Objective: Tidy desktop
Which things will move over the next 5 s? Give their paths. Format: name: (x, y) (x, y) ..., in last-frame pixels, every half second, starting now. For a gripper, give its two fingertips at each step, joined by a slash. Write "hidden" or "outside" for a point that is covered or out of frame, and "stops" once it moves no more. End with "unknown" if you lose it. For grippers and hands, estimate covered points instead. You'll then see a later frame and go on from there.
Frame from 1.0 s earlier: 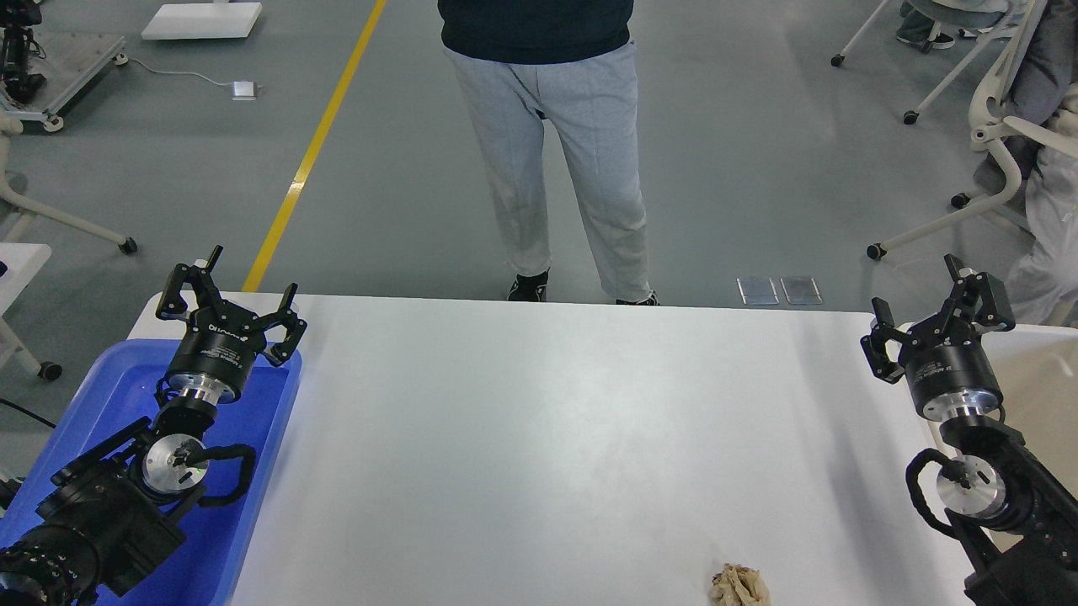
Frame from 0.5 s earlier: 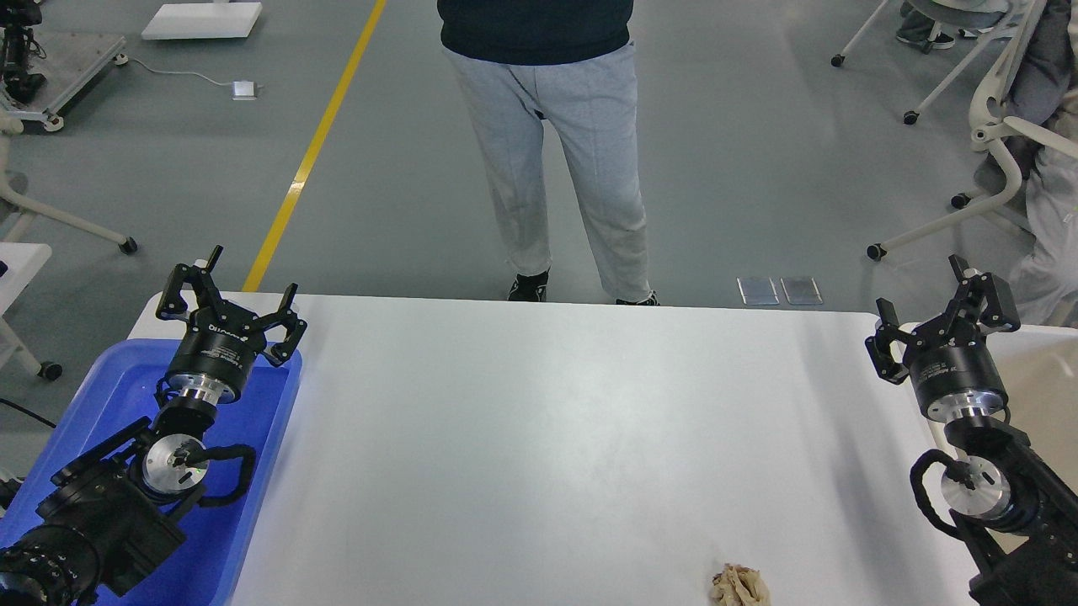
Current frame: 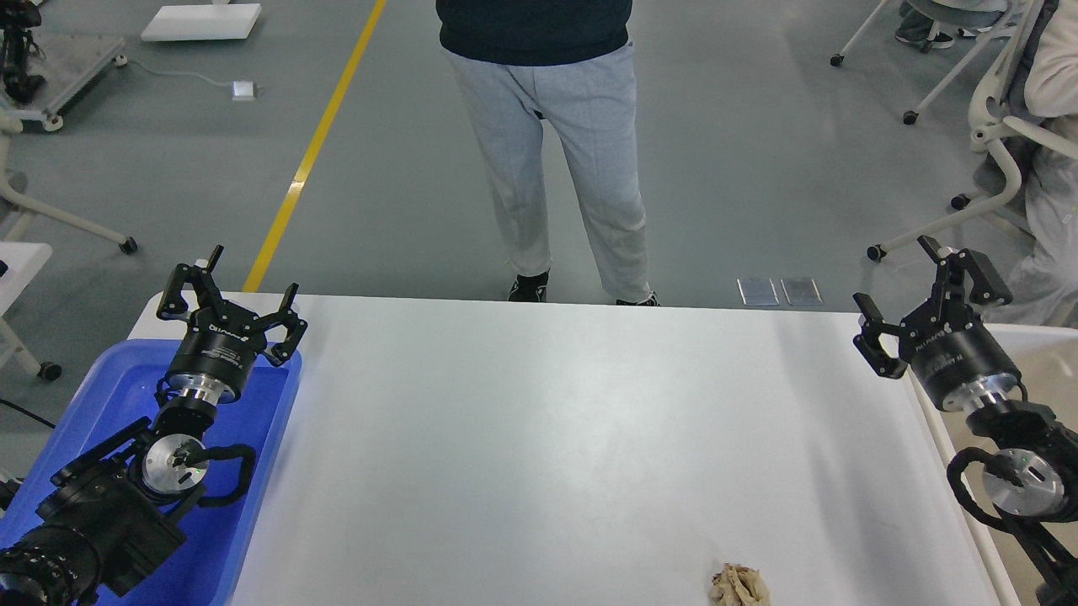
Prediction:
crumpled brown paper ball: (739, 587) (739, 587) (739, 587) (739, 587) (739, 587) (739, 587) (739, 587) (739, 587) (739, 586) (740, 569) (752, 538)
robot's right gripper: (936, 234)/(874, 285) (884, 266)/(861, 329) (801, 365)/(822, 404) (772, 497)/(818, 489) (736, 569)/(782, 538) (713, 575)/(759, 543) (711, 584)/(756, 553) (709, 594)/(754, 564) (715, 582)/(732, 571) (721, 579)/(721, 579) (734, 521)/(734, 521)

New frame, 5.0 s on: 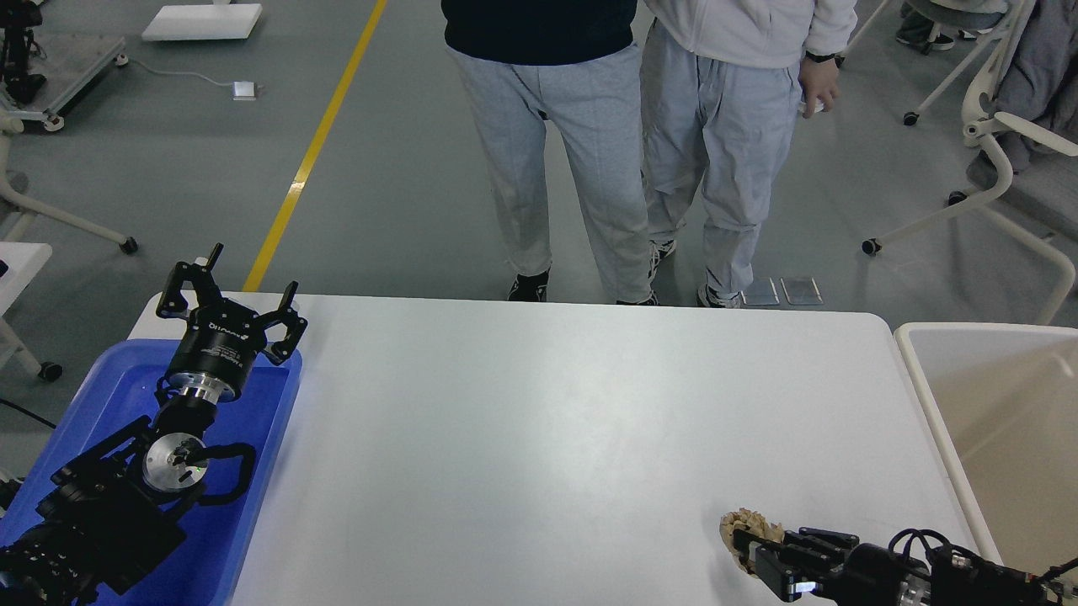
crumpled brown paper ball: (751, 539) (801, 451) (843, 366) (883, 298) (991, 271) (1063, 332) (1076, 415) (1076, 433) (1051, 454) hidden hidden
robot's right gripper: (734, 521)/(734, 521) (782, 429)/(782, 429) (821, 339)/(821, 339) (852, 274)/(852, 274) (980, 234)/(980, 234) outside outside outside outside outside (1066, 304)/(1018, 359)

